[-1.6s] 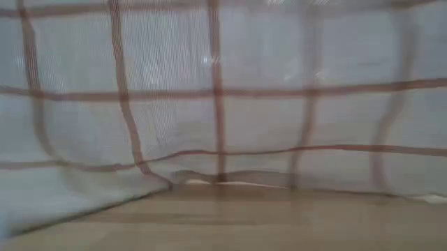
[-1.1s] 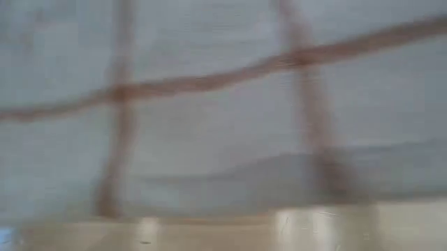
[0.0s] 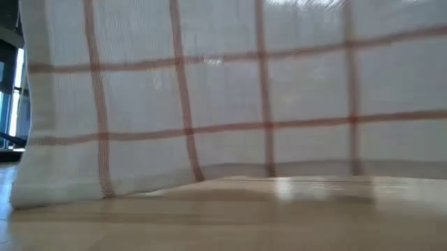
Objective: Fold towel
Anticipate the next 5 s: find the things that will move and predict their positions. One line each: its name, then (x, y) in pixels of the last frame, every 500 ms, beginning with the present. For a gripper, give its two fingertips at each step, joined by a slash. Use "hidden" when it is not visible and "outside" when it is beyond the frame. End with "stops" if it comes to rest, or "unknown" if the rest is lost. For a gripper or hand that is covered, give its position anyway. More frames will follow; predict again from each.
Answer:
white towel with red checks: (230, 92) (232, 110) (234, 129) (245, 138) (248, 148) (248, 155) (246, 153) (240, 150) (227, 151) (219, 163) (225, 186)
left gripper: outside outside outside outside outside (174, 20)/(178, 16) outside outside outside (26, 21)/(40, 21) (57, 46)/(83, 55)

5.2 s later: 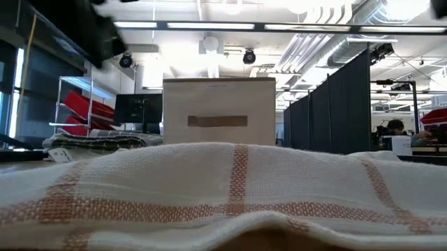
white towel with red checks: (227, 195) (225, 196) (223, 197) (220, 197) (220, 197) (223, 192) (231, 182) (235, 167) (237, 150) (228, 145) (217, 143)
left gripper: (70, 56)/(100, 68) (60, 116)/(85, 119) (63, 151)/(82, 150) (108, 113)/(120, 118) (127, 129)/(141, 127) (120, 152)/(134, 150) (107, 152)/(115, 151) (97, 132)/(103, 130) (88, 99)/(95, 96) (58, 76)/(66, 73) (22, 56)/(31, 53)
right gripper: outside outside (444, 146)/(446, 147) (412, 102)/(422, 98) (377, 131)/(385, 129) (369, 153)/(379, 152) (363, 145)/(369, 147) (381, 129)/(387, 132) (416, 109)/(422, 112) (433, 111)/(437, 114) (446, 119)/(446, 121)

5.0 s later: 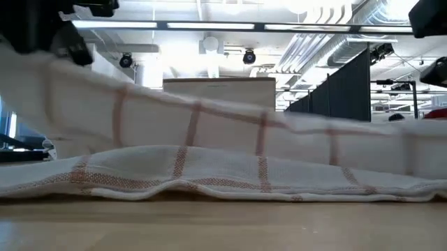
white towel with red checks: (217, 143) (219, 156) (222, 169) (223, 176) (223, 174) (223, 174) (229, 174) (247, 157) (184, 148) (150, 157) (150, 166)
left gripper: (22, 56)/(31, 53) (14, 99)/(24, 95) (5, 142)/(18, 137) (0, 124)/(15, 117) (0, 83)/(9, 74) (0, 135)/(0, 128) (0, 160)/(8, 153) (8, 158)/(33, 153) (10, 157)/(38, 152) (10, 157)/(38, 152) (6, 138)/(34, 136)
right gripper: (446, 119)/(446, 121) outside outside outside outside (446, 155)/(446, 157) (446, 154)/(446, 157) (345, 97)/(352, 99) (170, 56)/(186, 75) (71, 53)/(106, 81) (95, 24)/(134, 46)

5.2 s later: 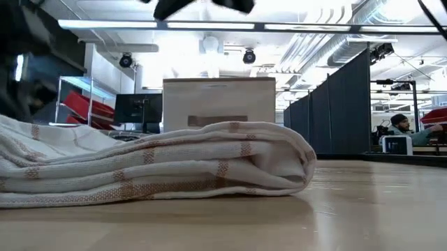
white towel with red checks: (150, 166) (150, 166) (152, 168) (157, 174) (158, 174) (159, 173) (157, 173) (155, 172) (102, 134) (100, 105) (111, 106)
left gripper: (3, 125)/(31, 125) (94, 72)/(107, 69) (102, 131)/(115, 130) (85, 154)/(101, 151) (124, 124)/(135, 120) (155, 105)/(163, 102) (152, 133)/(164, 130) (150, 160)/(164, 158) (112, 111)/(120, 109) (113, 81)/(118, 79) (126, 93)/(130, 90)
right gripper: (122, 0)/(156, 19) (164, 87)/(176, 93) (163, 136)/(173, 139) (187, 154)/(202, 159) (264, 96)/(275, 99) (326, 51)/(333, 52) (325, 58)/(331, 60) (324, 65)/(329, 68) (329, 67)/(334, 71) (334, 74)/(338, 78) (335, 81)/(339, 85)

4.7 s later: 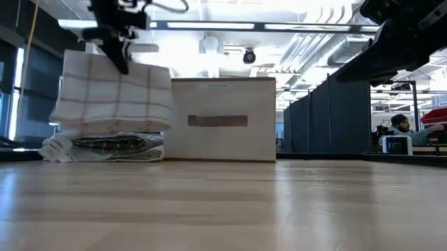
white towel with red checks: (113, 96) (110, 113) (107, 126) (106, 131) (106, 130) (106, 129) (106, 129) (106, 131) stops
left gripper: (124, 75)/(129, 73) (128, 104)/(132, 102) (123, 123)/(130, 120) (112, 132)/(120, 129) (108, 133)/(115, 130) (109, 129)/(115, 126) (104, 125)/(109, 122) (106, 125)/(117, 122) (123, 115)/(138, 116) (130, 74)/(138, 75) (138, 32)/(145, 28)
right gripper: (335, 77)/(339, 82) (335, 84)/(339, 88) (334, 85)/(339, 90) (333, 84)/(337, 88) (332, 84)/(336, 88) (332, 84)/(336, 88) (332, 84)/(336, 88) (333, 85)/(337, 89) (333, 84)/(337, 89) (329, 78)/(333, 82) (325, 51)/(330, 55)

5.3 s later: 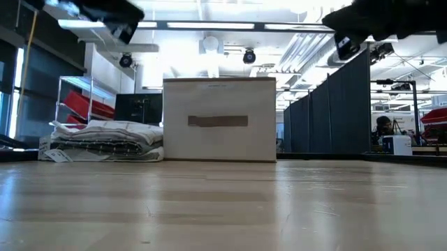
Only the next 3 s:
left gripper: (137, 20)/(145, 14) (119, 51)/(127, 46) (107, 66)/(114, 62) (103, 56)/(109, 52) (100, 50)/(106, 46) stops
right gripper: (321, 20)/(327, 25) (333, 47)/(338, 51) (343, 61)/(347, 65) (350, 55)/(355, 60) (355, 52)/(359, 56) stops

